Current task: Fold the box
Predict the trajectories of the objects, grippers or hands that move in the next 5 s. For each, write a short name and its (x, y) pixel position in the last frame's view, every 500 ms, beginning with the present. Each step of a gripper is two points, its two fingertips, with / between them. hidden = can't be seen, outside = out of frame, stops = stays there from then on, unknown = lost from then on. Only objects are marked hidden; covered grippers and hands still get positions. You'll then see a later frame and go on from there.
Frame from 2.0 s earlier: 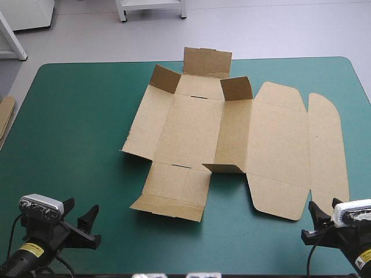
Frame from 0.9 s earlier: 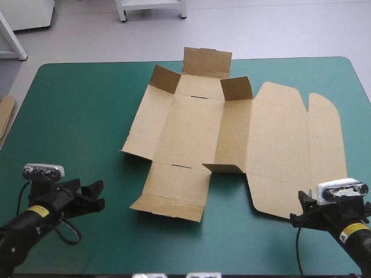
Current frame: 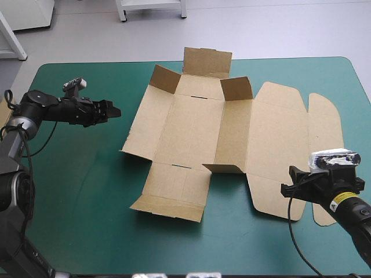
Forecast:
brown cardboard box: (237, 141) (237, 141) (237, 141) (238, 141) (224, 163) (200, 172) (193, 175) (195, 179) (198, 185) stops
left gripper: (114, 108)/(121, 112) (133, 129)/(140, 123) (147, 129)/(152, 125) (150, 128)/(153, 126) (148, 130)/(148, 130) (145, 107)/(145, 109) (169, 95)/(168, 97) (188, 102)/(188, 105) (189, 119)/(189, 122) (190, 128)/(190, 130) (189, 128)/(189, 130)
right gripper: (291, 167)/(315, 164) (291, 168)/(315, 166) (290, 169)/(315, 166) (290, 169)/(315, 166) (290, 169)/(314, 166) (290, 169)/(314, 166) (298, 166)/(322, 164) (305, 150)/(327, 148) (304, 122)/(325, 120) (297, 108)/(316, 105) (285, 105)/(301, 103)

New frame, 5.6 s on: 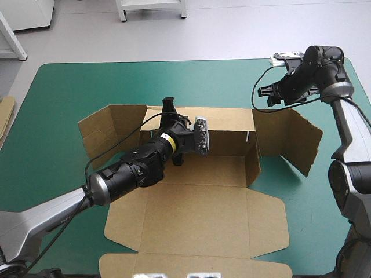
brown cardboard box: (199, 187) (196, 187) (192, 188) (190, 188) (190, 188) (189, 187) (189, 187) (188, 186) (188, 186) (190, 187) (197, 193)
left gripper: (188, 129)/(188, 131) (188, 129)/(188, 131) (188, 129)/(188, 131) (188, 129)/(188, 131) (188, 128)/(188, 131) (188, 126)/(188, 128) (188, 120)/(188, 122) (187, 119)/(187, 121) (186, 119)/(186, 122) (186, 119)/(186, 122) (188, 133)/(189, 137)
right gripper: (270, 102)/(282, 101) (266, 120)/(275, 118) (263, 137)/(267, 136) (257, 151)/(259, 149) (249, 156)/(251, 154) (243, 154)/(245, 152) (236, 151)/(238, 149) (233, 149)/(236, 147) (234, 145)/(241, 144) (240, 139)/(246, 139) (242, 137)/(246, 137)

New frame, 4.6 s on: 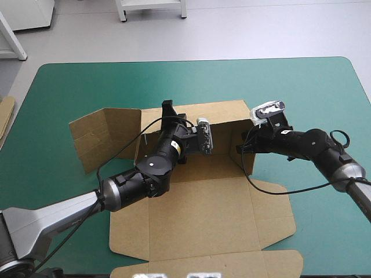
brown cardboard box: (191, 187) (199, 194) (198, 192) (197, 192) (197, 192) (197, 191) (209, 187) (220, 184) (220, 184) (217, 179) (215, 173)
left gripper: (185, 119)/(185, 122) (188, 135)/(191, 141) (187, 122)/(199, 149) (136, 90)/(154, 109) (50, 82)/(69, 89) (21, 106)/(37, 112) (30, 113)/(45, 117) (34, 111)/(49, 115) (36, 111)/(51, 115) stops
right gripper: (242, 137)/(247, 137) (242, 137)/(246, 137) (242, 137)/(246, 137) (242, 137)/(246, 137) (242, 137)/(246, 137) (243, 136)/(247, 136) (256, 127)/(260, 126) (262, 118)/(266, 118) (255, 116)/(260, 115) (253, 102)/(263, 101) (255, 78)/(272, 78)

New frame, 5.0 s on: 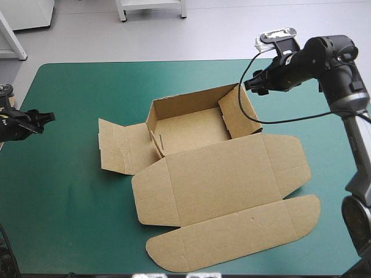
brown cardboard box: (215, 173) (216, 174) (216, 174) (216, 174) (225, 162) (232, 140) (221, 127) (221, 125) (225, 126) (234, 129) (236, 132)
left gripper: (37, 111)/(52, 115) (39, 110)/(54, 114) (40, 109)/(54, 114) (41, 109)/(55, 114) (44, 108)/(57, 113) (59, 108)/(70, 112) (86, 106)/(92, 109) (111, 101)/(114, 104) (135, 95)/(136, 97) (156, 87)/(157, 90) (169, 86)/(170, 88)
right gripper: (254, 75)/(271, 75) (248, 104)/(264, 102) (240, 113)/(255, 109) (241, 113)/(252, 110) (253, 99)/(258, 98) (270, 75)/(274, 74) (278, 61)/(281, 61) (278, 62)/(282, 62) (277, 66)/(281, 66) (278, 68)/(281, 68) (275, 70)/(279, 70)

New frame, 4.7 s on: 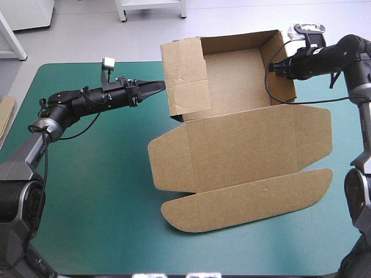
brown cardboard box: (238, 131) (234, 133) (230, 135) (222, 145) (213, 157) (205, 166) stops
left gripper: (165, 84)/(166, 87) (172, 87)/(173, 90) (179, 89)/(180, 92) (172, 95)/(174, 97) (162, 102)/(164, 103) (153, 108)/(157, 108) (154, 110)/(157, 110) (152, 107)/(157, 107) (142, 90)/(154, 90) (132, 72)/(150, 73) (90, 113)/(115, 122)
right gripper: (278, 69)/(282, 69) (273, 71)/(276, 71) (267, 72)/(271, 72) (259, 83)/(263, 83) (251, 97)/(254, 96) (243, 109)/(247, 108) (242, 111)/(246, 110) (241, 109)/(248, 108) (241, 96)/(254, 95) (242, 83)/(261, 82) (247, 94)/(265, 92)

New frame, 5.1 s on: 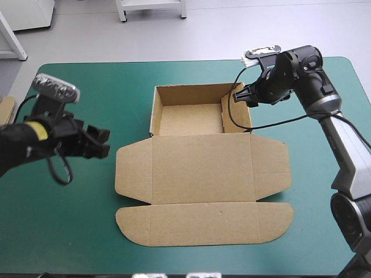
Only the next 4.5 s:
brown cardboard box: (203, 166) (203, 166) (203, 166) (208, 170) (291, 158) (303, 160) (313, 163) (318, 164) stops
left gripper: (83, 122)/(109, 131) (39, 186)/(68, 197) (38, 193)/(67, 204) (51, 183)/(79, 193) (53, 177)/(80, 187) (53, 179)/(80, 189) (52, 181)/(80, 192) (51, 180)/(78, 191) (41, 174)/(69, 184) (43, 175)/(71, 182)
right gripper: (248, 97)/(266, 94) (242, 101)/(259, 99) (235, 107)/(251, 105) (242, 106)/(246, 105) (337, 96)/(341, 96) (350, 105)/(354, 105) (361, 114)/(366, 114) (366, 104)/(370, 104) (321, 96)/(336, 95) (280, 122)/(301, 118)

